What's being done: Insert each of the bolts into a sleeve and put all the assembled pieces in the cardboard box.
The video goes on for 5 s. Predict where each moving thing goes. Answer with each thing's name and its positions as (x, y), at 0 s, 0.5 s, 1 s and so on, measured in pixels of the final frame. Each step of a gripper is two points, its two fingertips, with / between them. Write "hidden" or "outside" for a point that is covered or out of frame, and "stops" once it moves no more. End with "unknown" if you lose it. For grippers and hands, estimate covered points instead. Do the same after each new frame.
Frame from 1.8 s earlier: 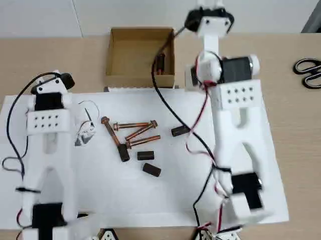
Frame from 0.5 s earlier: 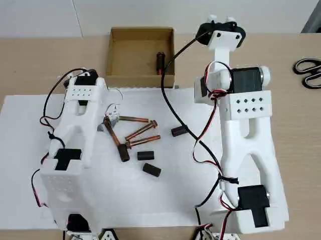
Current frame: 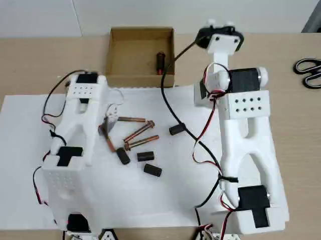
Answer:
copper bolt: (107, 139) (107, 127) (92, 127) (77, 127) (75, 125) (74, 124) (80, 99) (92, 59) (110, 29) (144, 39) (147, 45)
black sleeve: (178, 129) (178, 130) (178, 130) (178, 130) (178, 130) (178, 130) (180, 115) (184, 92) (187, 73) hidden hidden
left gripper: (100, 134)/(108, 131) (98, 121)/(107, 118) (82, 122)/(91, 118) (66, 123)/(75, 119) (64, 121)/(73, 117) (62, 120)/(71, 115) (71, 95)/(79, 92) (85, 56)/(95, 53) (105, 28)/(116, 26) (138, 40)/(151, 39) (141, 47)/(154, 46)
right gripper: (197, 102)/(211, 99) (174, 133)/(187, 121) (177, 135)/(182, 118) (181, 137)/(178, 114) (180, 137)/(177, 118) (179, 136)/(176, 121) (179, 122)/(180, 111) (180, 99)/(188, 90) (180, 82)/(193, 76) (173, 93)/(187, 86) (163, 95)/(177, 88)

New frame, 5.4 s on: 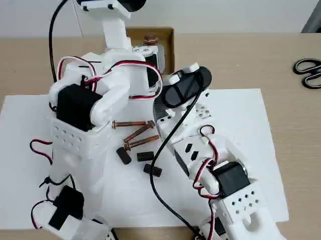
copper bolt: (150, 46) (156, 52) (160, 64) (159, 89) (155, 100) (151, 109) stops
black sleeve: hidden hidden hidden hidden hidden (181, 120) (181, 120) (181, 120) (183, 121) (192, 119) (212, 113)
left gripper: (144, 47)/(157, 46) (150, 52)/(164, 51) (152, 65)/(165, 65) (129, 47)/(198, 51) (108, 57)/(164, 52) (90, 69)/(137, 55) (91, 91)/(140, 67) (90, 106)/(139, 76) (85, 112)/(132, 79) (96, 115)/(143, 84) (129, 115)/(179, 91)
right gripper: (157, 100)/(171, 92) (159, 100)/(172, 92) (159, 101)/(172, 94) (159, 100)/(173, 92) (172, 95)/(187, 89) (183, 93)/(197, 88) (185, 101)/(197, 94) (185, 109)/(195, 101) (182, 119)/(192, 111) (187, 122)/(197, 114) (205, 114)/(215, 108)

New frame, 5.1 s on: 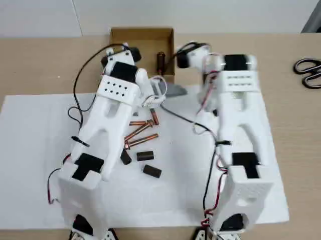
copper bolt: (151, 109) (151, 109) (151, 109) (151, 109) (150, 109) (149, 110) (147, 110) (140, 55) (141, 21) (173, 29) (192, 37)
black sleeve: (216, 112) (236, 113) (253, 112) (254, 117) (256, 117) (259, 116) (261, 116) hidden (205, 70) (196, 76) hidden
left gripper: (135, 115)/(187, 92) (146, 104)/(193, 87) (145, 62)/(197, 56) (138, 73)/(177, 61) (139, 83)/(168, 75) (140, 93)/(159, 88) (141, 104)/(150, 101) (134, 51)/(145, 50) (134, 20)/(148, 20) (167, 28)/(180, 30) (185, 36)/(199, 38)
right gripper: (209, 113)/(219, 106) (230, 115)/(240, 108) (247, 113)/(258, 107) (249, 118)/(259, 112) (251, 117)/(262, 111) (254, 117)/(264, 111) (256, 116)/(267, 110) (234, 86)/(246, 81) (198, 75)/(212, 70) (189, 83)/(203, 79) (190, 89)/(205, 84)

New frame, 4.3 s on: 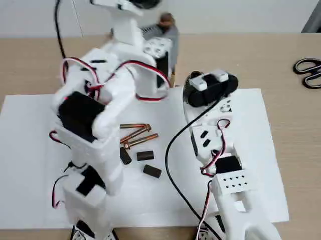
copper bolt: (166, 26) (185, 34) (203, 42) (208, 52) (206, 60) (202, 72) (206, 75) hidden hidden hidden hidden
left gripper: (159, 25)/(173, 26) (178, 33)/(192, 35) (197, 40)/(210, 43) (202, 51)/(214, 54) (200, 58)/(213, 61) (196, 68)/(231, 77) (164, 64)/(206, 78) (77, 67)/(93, 66) (54, 115)/(62, 113) (58, 140)/(66, 137) (62, 141)/(71, 139)
right gripper: (188, 81)/(203, 76) (190, 86)/(204, 82) (191, 92)/(206, 87) (193, 92)/(208, 88) (195, 86)/(210, 82) (194, 91)/(209, 86) (189, 86)/(203, 81) (169, 68)/(180, 63) (149, 47)/(159, 43) (144, 57)/(155, 54) (146, 65)/(159, 60)

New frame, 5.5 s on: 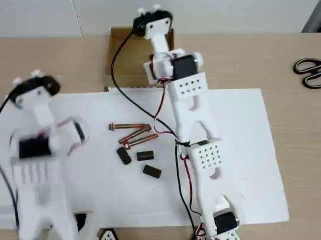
copper bolt: (127, 127) (127, 127) (127, 127) (127, 127) (127, 127) (127, 127) (127, 127) (127, 127) (127, 132) (118, 110) (88, 70)
copper bolt: (135, 134) (135, 134) (135, 134) (135, 134) (135, 134) (135, 134) (135, 134) (135, 134) (136, 140) stops
copper bolt: (141, 140) (141, 140) (141, 140) (141, 140) (141, 140) (141, 140) (141, 140) (141, 141) (145, 148) (147, 151) (147, 151)
left gripper: (65, 140)/(75, 138) (84, 130)/(92, 129) (96, 122)/(103, 122) (110, 130)/(117, 127) (115, 126)/(123, 125) (119, 130)/(126, 121) (116, 132)/(123, 119) (116, 136)/(123, 119) (117, 135)/(122, 126) (108, 111)/(113, 104) (79, 68)/(86, 63)
right gripper: (149, 69)/(165, 64) (165, 99)/(180, 93) (181, 122)/(196, 118) (194, 116)/(208, 113) (199, 115)/(212, 111) (209, 111)/(222, 108) (213, 106)/(226, 104) (213, 104)/(226, 101) (213, 104)/(226, 101) (209, 108)/(222, 106) (194, 127)/(207, 123)

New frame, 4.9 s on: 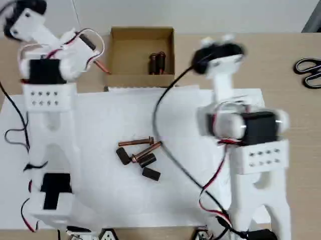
copper bolt: (98, 64) (47, 95) (36, 106) (37, 107) (39, 108) (40, 110) (47, 107) (60, 99) (94, 49) (109, 36) (116, 46)
left gripper: (89, 62)/(96, 57) (39, 92)/(46, 88) (26, 100)/(33, 95) (27, 101)/(34, 96) (28, 103)/(35, 98) (30, 104)/(37, 100) (37, 102)/(44, 98) (53, 95)/(60, 91) (88, 49)/(99, 47) (103, 38)/(116, 36) (110, 48)/(123, 45)
right gripper: (201, 118)/(215, 115) (166, 163)/(177, 152) (142, 193)/(155, 176) (143, 188)/(155, 173) (145, 183)/(155, 170) (146, 178)/(154, 166) (143, 166)/(153, 155) (141, 141)/(151, 132) (148, 96)/(160, 88) (149, 88)/(161, 81) (139, 96)/(151, 88)

